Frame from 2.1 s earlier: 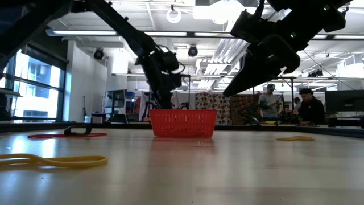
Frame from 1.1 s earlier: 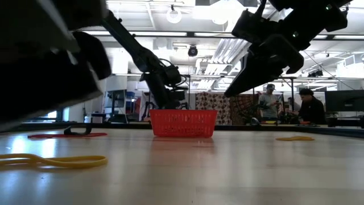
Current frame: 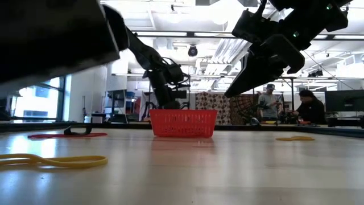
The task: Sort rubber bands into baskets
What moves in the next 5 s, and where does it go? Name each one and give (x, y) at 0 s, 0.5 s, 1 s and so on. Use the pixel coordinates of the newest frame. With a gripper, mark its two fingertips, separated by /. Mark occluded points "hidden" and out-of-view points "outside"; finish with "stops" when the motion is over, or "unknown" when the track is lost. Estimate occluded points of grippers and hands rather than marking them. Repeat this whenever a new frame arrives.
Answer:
red rubber band: hidden (173, 100) (174, 83) (177, 72) (180, 77) (182, 85) (184, 94) hidden hidden hidden hidden
robot's left gripper: (173, 126)/(173, 126) (173, 107)/(173, 107) (173, 76)/(173, 76) (178, 58)/(178, 58) (186, 58)/(186, 58) (196, 48)/(196, 48) (184, 83)/(184, 83) (180, 110)/(180, 110) (179, 120)/(179, 120) (179, 116)/(178, 116) (201, 102)/(201, 103)
robot's right gripper: (227, 96)/(227, 96) (228, 97)/(228, 97) (228, 96)/(228, 96) (227, 98)/(227, 98) (236, 103)/(236, 103) (237, 104)/(237, 104) (237, 104)/(237, 104) (237, 104)/(237, 104) (237, 104)/(237, 104) (238, 106)/(238, 106) (239, 107)/(239, 107)

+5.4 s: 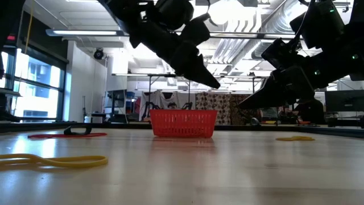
yellow rubber band: (50, 161) (50, 161) (50, 161) (50, 161) (50, 161) (50, 161) (50, 161) (49, 158) (64, 132) (150, 74) (187, 49)
robot's left gripper: (218, 87)/(218, 87) (205, 76)/(205, 76) (163, 64)/(163, 64) (75, 54)/(70, 50) (63, 81)/(42, 68) (56, 107)/(37, 98) (54, 146)/(36, 142) (37, 169)/(27, 169) (79, 104)/(79, 104) (164, 56)/(164, 56) (192, 30)/(192, 30)
robot's right gripper: (239, 107)/(239, 107) (239, 107)/(239, 107) (237, 104)/(237, 104) (237, 103)/(237, 104) (238, 105)/(238, 106) (238, 105)/(238, 105) (238, 106)/(238, 106) (238, 106)/(238, 106) (238, 105)/(238, 105) (223, 70)/(222, 73) (221, 42)/(218, 53)

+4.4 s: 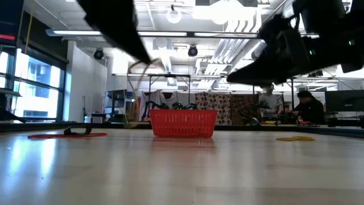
yellow rubber band: (141, 79) (186, 52) (191, 33) (193, 28) (202, 29) (241, 26) hidden hidden hidden hidden hidden
robot's left gripper: (149, 63)/(149, 63) (189, 32)/(189, 32) (201, 10)/(201, 10) (203, 1)/(203, 1) (206, 2)/(206, 1) (198, 2)/outside (182, 9)/(183, 3) (176, 15)/(176, 10) (176, 11)/(176, 5) stops
robot's right gripper: (228, 79)/(228, 81) (221, 44)/(218, 54) (215, 18)/(211, 32) outside/(199, 13) (202, 11)/(202, 13) (241, 0)/(241, 0) outside outside outside outside outside

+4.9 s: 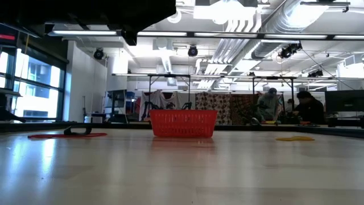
robot's left gripper: (176, 9)/(175, 3) (172, 24)/(173, 22) (139, 47)/(139, 47) (98, 86)/(98, 86) (82, 104)/(82, 103) (78, 117)/(82, 118) (74, 131)/(77, 134) (81, 119)/(81, 119) (62, 76)/(62, 76) outside outside
robot's right gripper: outside outside outside outside (302, 67)/(302, 67) (267, 64)/(267, 64) (260, 62)/(260, 62) (260, 61)/(260, 61) (259, 62)/(259, 62) (257, 78)/(257, 78) (255, 79)/(255, 79)

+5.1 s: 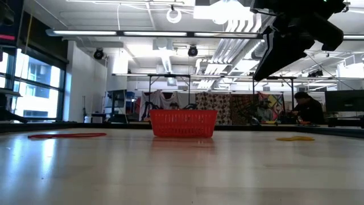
red rubber band: (68, 136) (68, 136) (68, 136) (68, 136) (68, 136) (68, 136) (68, 136) (67, 136) (67, 136) (67, 136) (95, 122)
robot's left gripper: outside outside outside (1, 55)/outside (82, 84)/(79, 82) (100, 106)/(97, 106) (78, 138)/(76, 139) (85, 132)/(82, 133) (80, 136)/(77, 137) (81, 138)/(80, 138) (112, 114)/(112, 114)

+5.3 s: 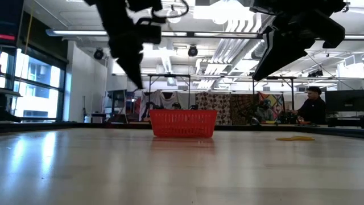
red rubber band: (125, 108) (160, 77) (171, 93) (183, 108) hidden hidden hidden hidden hidden hidden hidden
robot's left gripper: (140, 90)/(140, 90) (173, 56)/(173, 56) (185, 62)/(185, 62) (190, 98)/(190, 98) (192, 110)/(192, 110) (191, 110)/(191, 110) (191, 109)/(192, 109) (194, 95)/(195, 95) (177, 102)/(177, 102) (181, 103)/(181, 103) (180, 117)/(180, 117)
robot's right gripper: (255, 79)/(255, 79) (255, 79)/(255, 79) (248, 105)/(248, 105) (248, 114)/(248, 114) (247, 113)/(247, 113) (247, 114)/(247, 114) (247, 114)/(247, 114) (245, 111)/(245, 111) (238, 104)/(238, 104) stops

